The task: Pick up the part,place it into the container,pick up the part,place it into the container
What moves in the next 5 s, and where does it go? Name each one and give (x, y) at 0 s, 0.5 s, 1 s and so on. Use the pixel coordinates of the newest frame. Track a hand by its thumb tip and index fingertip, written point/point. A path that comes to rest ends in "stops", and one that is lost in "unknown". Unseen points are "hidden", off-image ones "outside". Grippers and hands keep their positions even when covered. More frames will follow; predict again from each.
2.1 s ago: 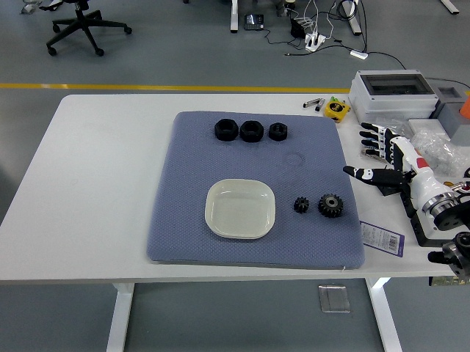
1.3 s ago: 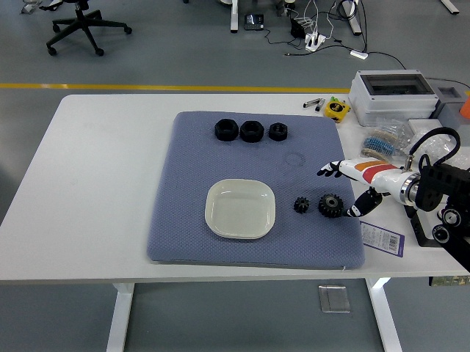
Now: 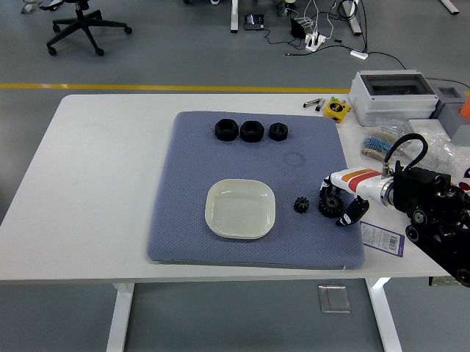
large black gear: (330, 205) (330, 204) (315, 193) (279, 188) (242, 202) (245, 221) stops
white and black robot hand: (337, 223)/(321, 197) (338, 215)/(322, 195) (322, 205)/(306, 184) (288, 201)/(269, 178) (251, 213)/(231, 191) (256, 219)/(228, 176) (297, 210)/(275, 178) (312, 216)/(297, 194) (308, 212)/(294, 197) (308, 210)/(293, 199) (304, 207)/(289, 195)

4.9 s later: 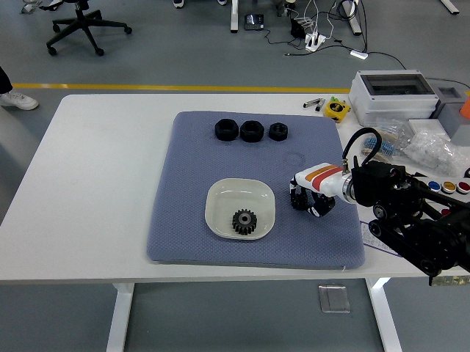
small black gear: (300, 202) (281, 187) (252, 202) (243, 213) (248, 215) stops
white and black robot hand: (308, 210)/(292, 198) (287, 194)/(274, 183) (260, 208)/(244, 198) (253, 221)/(234, 208) (259, 221)/(239, 208) (258, 224)/(230, 202) (263, 212)/(235, 187) (262, 183)/(241, 132) (277, 143)/(285, 81) (363, 100)/(375, 79) (424, 115)/(414, 116)

